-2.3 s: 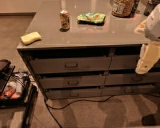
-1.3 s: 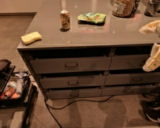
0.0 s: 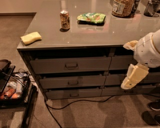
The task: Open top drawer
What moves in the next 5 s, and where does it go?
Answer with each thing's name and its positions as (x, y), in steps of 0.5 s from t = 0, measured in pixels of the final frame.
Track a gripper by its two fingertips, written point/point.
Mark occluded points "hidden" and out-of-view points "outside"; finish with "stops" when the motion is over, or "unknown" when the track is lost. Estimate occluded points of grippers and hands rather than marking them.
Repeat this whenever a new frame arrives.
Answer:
robot gripper: (124, 46)/(122, 87) (113, 51)/(115, 91) (103, 56)/(107, 94) (98, 57)/(101, 93) (90, 59)/(94, 94) (89, 59)/(89, 94) (88, 59)/(86, 94) (87, 59)/(84, 95) (87, 58)/(83, 94) (87, 55)/(83, 92) (88, 55)/(80, 90)

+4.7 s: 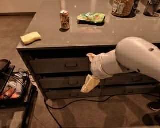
robot gripper: (88, 55)/(82, 91) (88, 54)/(78, 87) (88, 51)/(76, 83) (86, 50)/(74, 81) (82, 53)/(70, 82) (80, 58)/(69, 85) (81, 61)/(70, 87) (81, 60)/(70, 85) (80, 59)/(69, 84) (81, 59)/(70, 84) (81, 56)/(70, 82)

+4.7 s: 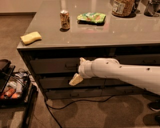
robot gripper: (82, 58)/(70, 84) (81, 55)/(70, 80) (81, 54)/(71, 79) (81, 54)/(71, 78) (81, 54)/(72, 78) (81, 54)/(72, 76) (82, 56)/(72, 79) (82, 55)/(73, 77) (82, 54)/(73, 74) (81, 55)/(74, 71) (80, 57)/(77, 65)

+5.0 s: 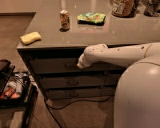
robot gripper: (80, 57)/(77, 65) (80, 57)/(78, 64) (80, 57)/(78, 63) (80, 57)/(78, 63) (80, 56)/(78, 62) (79, 56)/(77, 62) (79, 56)/(77, 62) (79, 56)/(77, 62) (80, 55)/(76, 64) (81, 54)/(75, 68) (83, 52)/(74, 72)

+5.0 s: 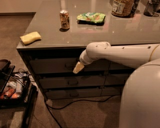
robot gripper: (83, 52)/(74, 72) (84, 53)/(74, 73) (84, 55)/(73, 74) (84, 55)/(73, 73) (83, 56)/(76, 68) (82, 57)/(78, 64) (82, 57)/(78, 63) (82, 57)/(78, 63) (82, 57)/(78, 63) (82, 57)/(78, 63) (82, 56)/(77, 65)

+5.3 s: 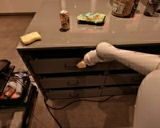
robot gripper: (83, 56)/(77, 66) (86, 54)/(75, 73) (87, 54)/(75, 73) (87, 54)/(76, 74) (86, 56)/(75, 77) (86, 55)/(75, 75) (86, 55)/(74, 74) (85, 54)/(76, 70) (82, 55)/(76, 64) (81, 56)/(77, 62) (80, 56)/(78, 61)

